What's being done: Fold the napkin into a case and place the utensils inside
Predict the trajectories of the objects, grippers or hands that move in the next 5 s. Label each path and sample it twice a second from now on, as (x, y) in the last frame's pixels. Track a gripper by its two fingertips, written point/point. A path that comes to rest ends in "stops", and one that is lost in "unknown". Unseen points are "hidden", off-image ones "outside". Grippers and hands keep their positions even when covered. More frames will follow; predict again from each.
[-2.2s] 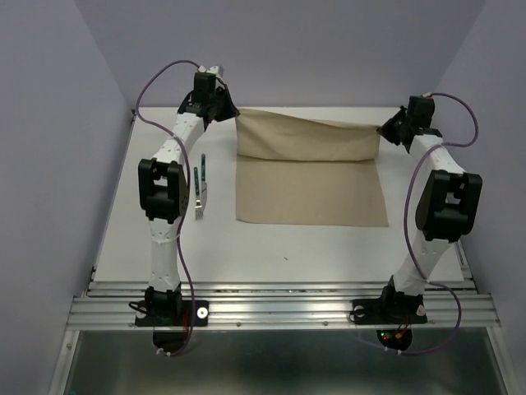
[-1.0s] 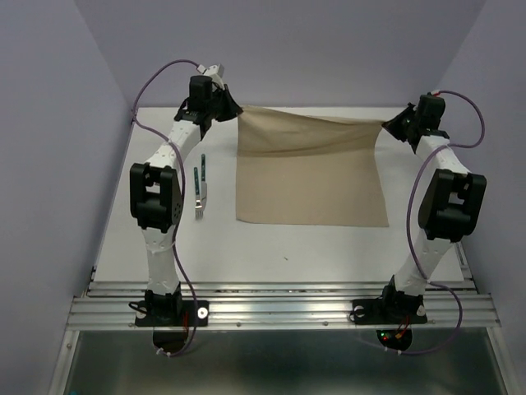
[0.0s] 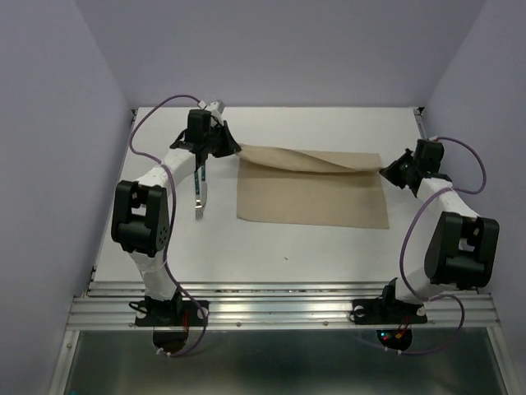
beige cloth napkin: (311, 185) (312, 190) (312, 194) (313, 198) (313, 198) (313, 198) (313, 198) (312, 202) (310, 208) stops
robot's left gripper: (240, 148)/(240, 148) (247, 182)/(247, 182) (244, 183)/(244, 183) (242, 190)/(242, 190) (228, 202)/(247, 196) (241, 179)/(257, 174) (248, 184)/(263, 179) (246, 184)/(261, 178) stops
robot's right gripper: (381, 171)/(381, 171) (379, 201)/(379, 201) (387, 204)/(387, 204) (388, 216)/(388, 216) (384, 216)/(394, 229) (373, 208)/(382, 217) (309, 187)/(321, 191) (271, 199)/(284, 202) (269, 218)/(281, 219) (278, 227)/(291, 227) (273, 209)/(289, 210)

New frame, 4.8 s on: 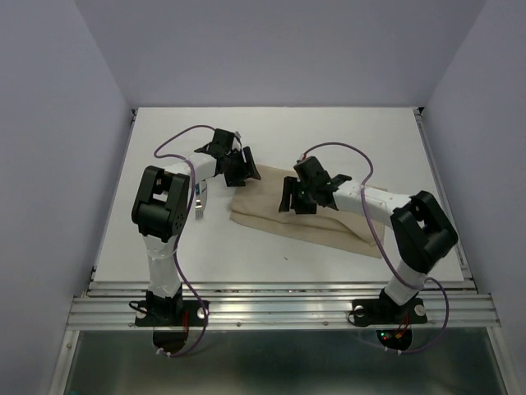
robot's left gripper: (244, 184)/(259, 178) (244, 184)/(259, 178) (244, 184)/(259, 178) (244, 184)/(259, 178) (243, 185)/(258, 179) (235, 195)/(251, 190) (233, 212)/(249, 207) (240, 230)/(256, 226) (244, 209)/(259, 206) stops
robot's right gripper: (279, 210)/(294, 212) (270, 212)/(285, 213) (271, 236)/(286, 234) (280, 236)/(296, 233) (329, 204)/(344, 210) (341, 195)/(356, 201) (341, 183)/(356, 189) (340, 181)/(355, 188) (340, 181)/(355, 188) (353, 181)/(369, 189) (370, 206)/(383, 214)

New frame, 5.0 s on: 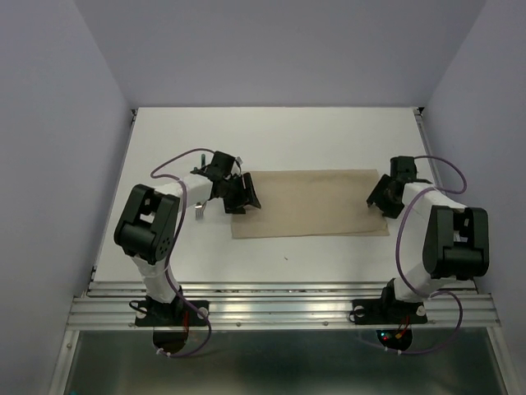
beige cloth napkin: (308, 203) (294, 197) stops
robot's left gripper: (245, 211)/(259, 206) (230, 202)/(244, 195) (229, 201)/(243, 195) (233, 202)/(247, 196) stops
robot's right gripper: (370, 206)/(383, 214) (362, 205)/(372, 212) (366, 214)/(374, 220) (363, 225)/(369, 230) (363, 224)/(370, 228) (363, 221)/(368, 225) (366, 220)/(366, 220) (371, 213)/(371, 213) (369, 225)/(380, 234) (367, 223)/(379, 232) (372, 225)/(372, 225)

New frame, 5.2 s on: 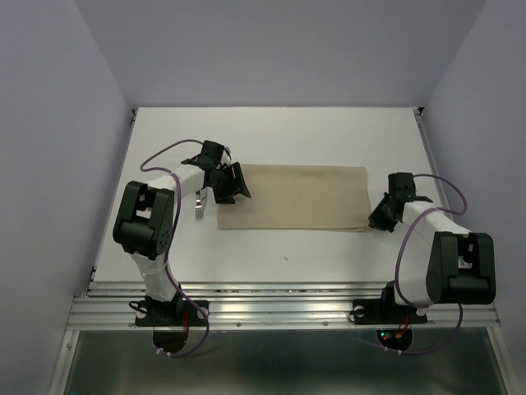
robot's left gripper: (236, 201)/(250, 195) (238, 195)/(252, 189) (269, 170)/(283, 165) (281, 166)/(292, 159) (280, 168)/(292, 162) (280, 168)/(292, 163) (273, 170)/(287, 166) (235, 170)/(249, 163) (232, 171)/(245, 164) (219, 159)/(236, 152) (217, 193)/(234, 186)
robot's right gripper: (373, 225)/(373, 225) (374, 210)/(382, 215) (310, 175)/(315, 178) (296, 168)/(298, 169) (312, 168)/(313, 170) (354, 170)/(355, 171) (360, 170)/(361, 172) (360, 170)/(361, 172) (361, 174)/(363, 176) (360, 180)/(364, 183) (363, 195)/(378, 203)

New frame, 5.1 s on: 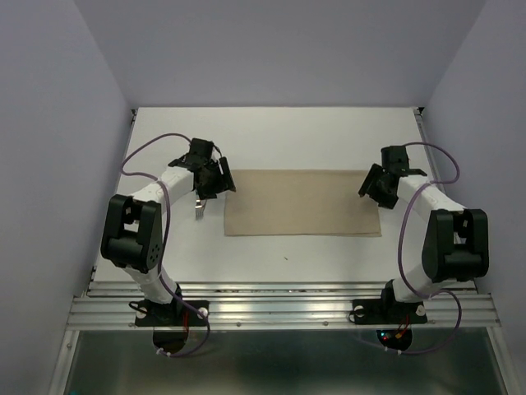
beige cloth napkin: (301, 202) (305, 202) (307, 202) (300, 202) (286, 203) (273, 203) (271, 204) (268, 205) stops
robot's left gripper: (217, 196)/(234, 189) (215, 197)/(232, 191) (217, 196)/(235, 190) (224, 201)/(241, 194) (225, 199)/(242, 193) (216, 192)/(230, 185) (221, 198)/(226, 195) (226, 202)/(226, 202) stops
robot's right gripper: (364, 196)/(380, 204) (368, 202)/(382, 208) (375, 202)/(375, 202) (350, 185)/(350, 185) (284, 181)/(284, 181) (265, 191)/(265, 191) (261, 190)/(261, 190) (260, 190)/(260, 190) (246, 191)/(246, 191) (242, 199)/(242, 199) (239, 203)/(239, 203)

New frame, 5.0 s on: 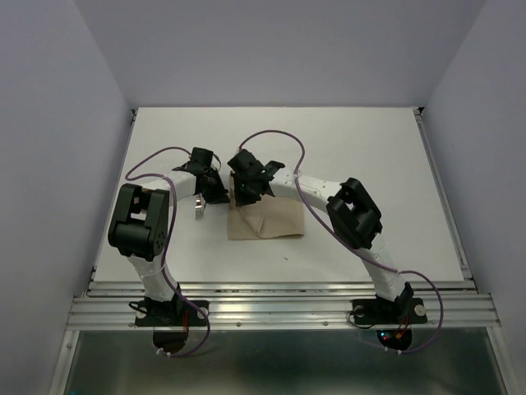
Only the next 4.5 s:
robot's left gripper: (229, 200)/(229, 200) (229, 200)/(229, 200) (228, 200)/(228, 200) (219, 196)/(220, 196) (216, 193)/(216, 193) (216, 193)/(216, 192) (219, 191)/(220, 190) (229, 176)/(230, 175) stops
robot's right gripper: (238, 204)/(238, 204) (232, 200)/(232, 200) (228, 206)/(240, 205) (259, 198)/(269, 199) (260, 216)/(262, 216) (232, 220)/(234, 219) (250, 215)/(253, 214) (286, 181)/(289, 182) (293, 174)/(295, 175) (294, 185)/(296, 186)

